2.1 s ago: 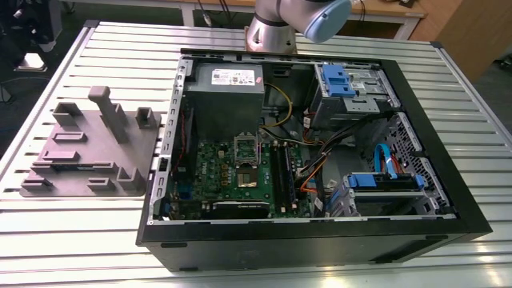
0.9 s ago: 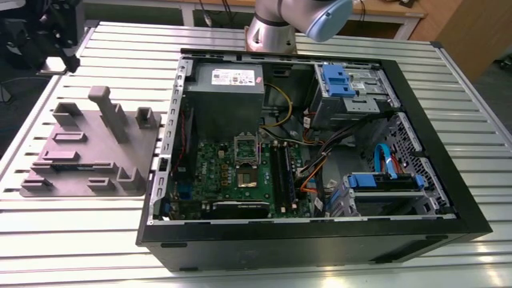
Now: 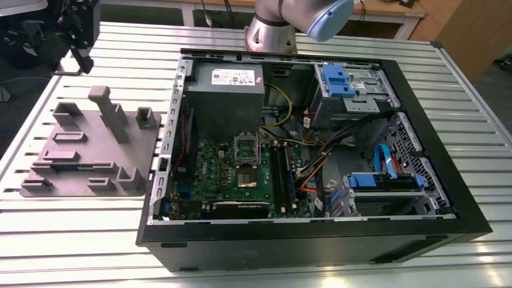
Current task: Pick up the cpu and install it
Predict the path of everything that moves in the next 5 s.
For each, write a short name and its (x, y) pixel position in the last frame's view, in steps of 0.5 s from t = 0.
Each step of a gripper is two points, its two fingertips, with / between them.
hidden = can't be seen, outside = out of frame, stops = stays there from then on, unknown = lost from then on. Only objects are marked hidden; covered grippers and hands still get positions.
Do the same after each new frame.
square silver CPU chip: (68, 66) (69, 66) (72, 67) (76, 67) (90, 68) (104, 69) (114, 72) (124, 75) (130, 78) (136, 80) (152, 81)
gripper: (88, 76)/(60, 76) (89, 76)/(61, 76) (90, 76)/(62, 76) (95, 76)/(67, 76) (109, 77)/(81, 76) (124, 77)/(97, 77) (140, 78)/(113, 78) (145, 81)/(117, 81) (145, 87)/(117, 86) (155, 87)/(128, 87) (172, 88)/(145, 88)

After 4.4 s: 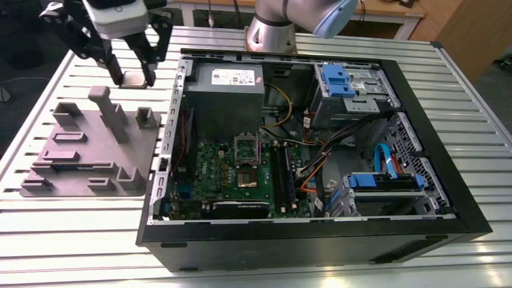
square silver CPU chip: (133, 80) (149, 81) (164, 82) (180, 83) (196, 84) (207, 86) (215, 89) (222, 92) (236, 95) (245, 96) (248, 97)
gripper: (152, 87)/(125, 87) (169, 88)/(141, 88) (185, 88)/(158, 88) (202, 89)/(175, 89) (215, 90)/(189, 90) (220, 92)/(193, 92) (226, 96)/(199, 96) (237, 97)/(211, 97) (249, 100)/(223, 100) (262, 101)/(237, 101) (262, 101)/(237, 101)

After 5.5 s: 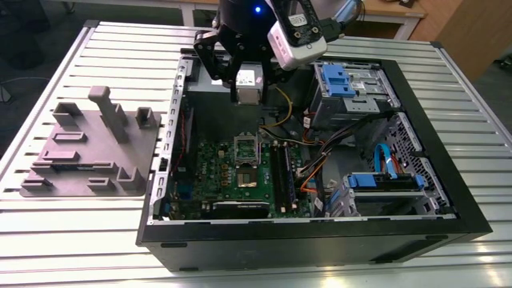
square silver CPU chip: (248, 97) (248, 97) (248, 97) (248, 98) (248, 103) (248, 109) (250, 113) (251, 116) (251, 117) (251, 120) (250, 122)
gripper: (262, 101)/(237, 101) (262, 101)/(237, 101) (262, 101)/(237, 101) (262, 103)/(237, 103) (262, 110)/(237, 110) (263, 115)/(238, 114) (265, 119)/(241, 118) (265, 120)/(241, 120) (265, 121)/(241, 121) (265, 125)/(241, 125) (264, 127)/(241, 127)

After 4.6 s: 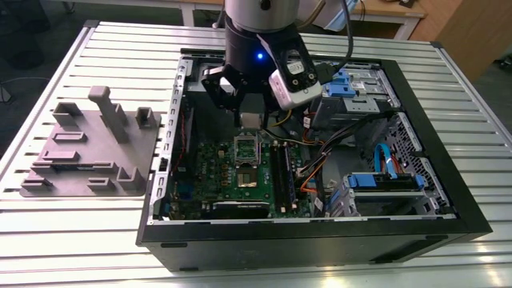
square silver CPU chip: (250, 121) (250, 122) (250, 124) (250, 126) (250, 127) (250, 129) (250, 133) (250, 138) (249, 141) (249, 143) (249, 149)
gripper: (265, 125)/(241, 125) (264, 127)/(241, 127) (264, 128)/(241, 128) (264, 128)/(241, 128) (264, 129)/(241, 129) (264, 134)/(241, 134) (264, 138)/(241, 139) (263, 142)/(241, 142) (263, 145)/(241, 145) (262, 148)/(241, 148) (262, 153)/(241, 153)

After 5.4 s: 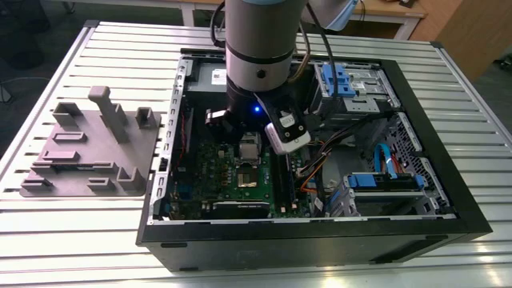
square silver CPU chip: (249, 152) (249, 155) (249, 157) (249, 158) (249, 158) (249, 158) (249, 159) (248, 162) (248, 163) stops
gripper: (263, 156)/(242, 157) (263, 159)/(242, 160) (263, 161)/(242, 162) (263, 161)/(242, 162) (263, 161)/(242, 162) (263, 161)/(242, 162) (262, 163)/(242, 164) (262, 166)/(242, 166) stops

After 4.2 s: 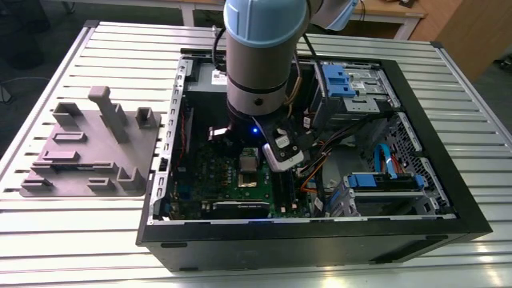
square silver CPU chip: (248, 164) (248, 166) (248, 168) (248, 170) (248, 171) (248, 173) (247, 175) stops
gripper: (262, 168)/(242, 168) (262, 168)/(242, 169) (261, 171)/(242, 171) (261, 173)/(242, 174) (261, 176)/(242, 176) (261, 177)/(242, 178) stops

